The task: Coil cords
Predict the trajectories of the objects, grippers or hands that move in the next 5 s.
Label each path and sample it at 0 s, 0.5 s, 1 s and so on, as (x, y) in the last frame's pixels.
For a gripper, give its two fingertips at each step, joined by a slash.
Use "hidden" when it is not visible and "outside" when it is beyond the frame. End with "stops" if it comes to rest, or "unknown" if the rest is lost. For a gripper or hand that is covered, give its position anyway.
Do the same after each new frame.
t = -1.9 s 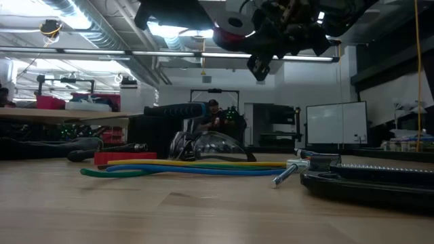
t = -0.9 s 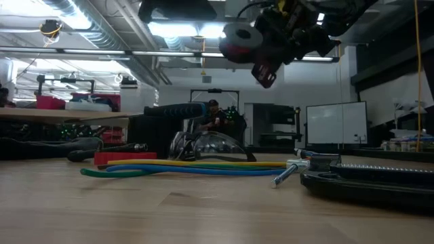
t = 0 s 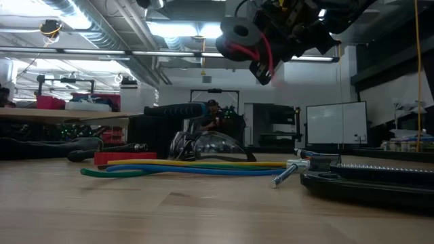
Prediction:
spool of red wire: (239, 39) (231, 31) (229, 3) (235, 2) (235, 2) (230, 2) (225, 2) (222, 5) (222, 12) (224, 22) (228, 40)
robot's left gripper: outside outside (210, 54)/(221, 42) (219, 46)/(231, 33) (223, 42)/(235, 27) (225, 45)/(236, 32) (229, 41)/(229, 40) (198, 68)/(198, 68) (146, 89)/(146, 89) (101, 95)/(101, 95) (110, 83)/(110, 83)
robot's right gripper: (244, 56)/(244, 56) (235, 48)/(235, 48) (224, 13)/(224, 13) (224, 15)/(224, 15) (221, 17)/(221, 17) (217, 5)/(217, 5) (218, 5)/(217, 5) (221, 16)/(221, 16) (226, 31)/(226, 31) (228, 38)/(228, 39) (234, 46)/(234, 46)

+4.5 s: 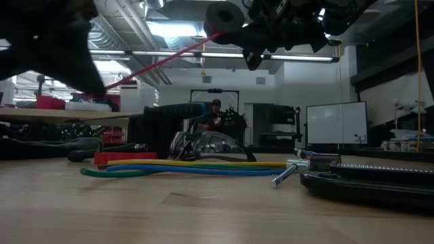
spool of red wire: (224, 22) (228, 40) (232, 57) (236, 74) (235, 77) (222, 66) (220, 58) (217, 45) (212, 23) (214, 23) (220, 34)
robot's left gripper: (101, 95)/(101, 95) (110, 83)/(110, 83) (137, 69)/(137, 69) (141, 41)/(141, 41) (172, 35)/(172, 35) (210, 22)/(210, 22) (230, 20)/(230, 20) (231, 19)/(231, 19) (227, 33)/(227, 33) (210, 52)/(210, 52) (190, 67)/(190, 67)
robot's right gripper: (228, 38)/(228, 39) (234, 46)/(234, 46) (239, 66)/(239, 66) (245, 87)/(245, 87) (245, 90)/(245, 90) (232, 78)/(232, 78) (231, 72)/(231, 72) (225, 58)/(226, 58) (218, 34)/(218, 34) (220, 40)/(220, 40) (225, 47)/(225, 47)

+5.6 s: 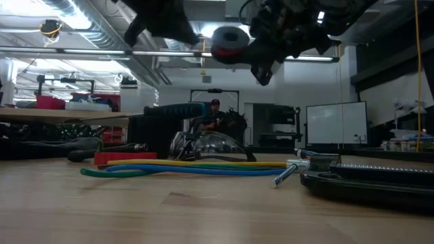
spool of red wire: (230, 45) (235, 28) (235, 28) (235, 27) (234, 24) (233, 20) (233, 18) (234, 18) (228, 9) (222, 2) hidden
robot's left gripper: (196, 42)/(196, 42) (211, 29)/(211, 29) (214, 26)/(214, 25) (213, 23)/(213, 23) (210, 16)/(210, 16) (211, 17)/(211, 17) (212, 20)/(212, 19) (218, 28)/(220, 25) (217, 21)/(217, 21) (202, 8)/(202, 8) outside
robot's right gripper: (236, 59)/(236, 60) (240, 46)/(240, 46) (239, 40)/(239, 40) (240, 42)/(239, 42) (238, 43)/(238, 43) (236, 38)/(236, 38) (234, 33)/(234, 34) (235, 33)/(234, 34) (235, 33)/(234, 36) (229, 10)/(225, 16) outside

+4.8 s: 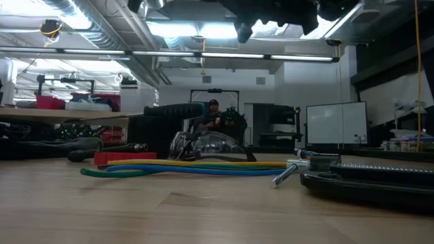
spool of red wire: hidden hidden hidden hidden (123, 1) (138, 5) (171, 32) (209, 71) (247, 111) (252, 128) (249, 139)
clear safety glasses: (211, 147) (211, 147) (211, 147) (211, 147) (211, 147) (211, 147) (208, 147) (204, 147) (200, 147) (197, 147) (195, 147)
robot's left gripper: outside outside outside outside outside (121, 5)/(121, 5) (169, 29)/(169, 29) (241, 66)/(241, 66) (248, 113)/(248, 113) (231, 138)/(231, 138) (225, 151)/(225, 151)

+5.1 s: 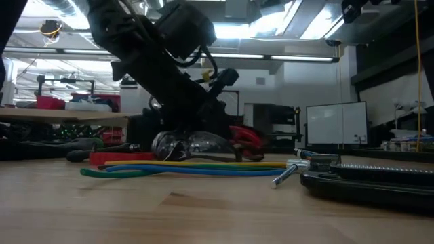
spool of red wire: (248, 141) (253, 141) (250, 142) (243, 146) (241, 148) (243, 150) (244, 151) (237, 148) stops
clear safety glasses: (195, 147) (201, 147) (205, 147) (205, 145) (200, 144) (187, 139) (178, 138) (181, 141) stops
red plastic holder: (121, 159) (121, 159) (121, 159) (121, 159) (120, 159) (113, 159) (108, 159) stops
robot's left gripper: (226, 154)/(226, 154) (241, 147)/(244, 142) (243, 152)/(249, 144) (250, 152)/(253, 148) (252, 143)/(254, 139) (248, 148)/(256, 139) (240, 156)/(256, 138) (282, 89)/(286, 76) (277, 1)/outside outside outside
robot's right gripper: outside outside outside outside outside/(332, 1) outside/(333, 1) outside/(333, 0) outside outside outside outside

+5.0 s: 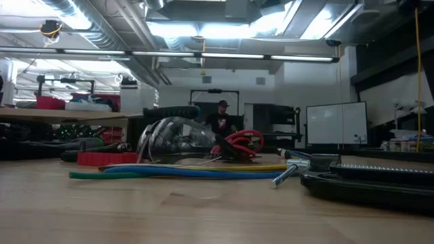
robot's left gripper: outside outside outside (111, 11)/(111, 11) (103, 13)/(103, 13) (95, 21)/(95, 21) (95, 28)/(95, 28) (95, 28)/(95, 28) (105, 34)/(105, 34) (105, 46)/(104, 45) (98, 76)/(97, 76)
robot's right gripper: outside (361, 7)/(357, 13) (358, 17)/(353, 23) (358, 18)/(353, 23) (359, 17)/(354, 23) (366, 13)/(361, 20) (343, 35)/(340, 40) (335, 57)/(333, 62) (338, 52)/(335, 57) (336, 76)/(335, 79) (336, 79)/(334, 82)

